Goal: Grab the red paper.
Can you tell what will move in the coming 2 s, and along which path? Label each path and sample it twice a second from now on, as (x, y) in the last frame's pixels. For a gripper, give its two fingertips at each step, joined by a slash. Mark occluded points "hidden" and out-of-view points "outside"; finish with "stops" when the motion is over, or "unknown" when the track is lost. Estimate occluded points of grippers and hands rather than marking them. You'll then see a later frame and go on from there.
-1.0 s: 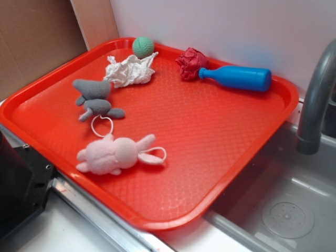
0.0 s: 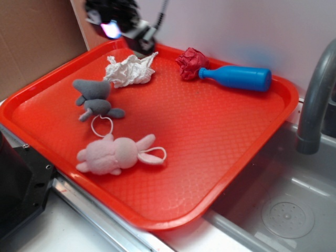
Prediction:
crumpled red paper: (192, 64) (192, 64) (192, 66) (148, 38) (104, 11)
blue plastic bottle: (240, 78) (242, 78) (252, 81) stops
robot's right gripper: (116, 41)/(143, 50) (182, 53)/(209, 64) (180, 67)/(207, 81) (170, 71)/(190, 82) (109, 32)/(133, 37)

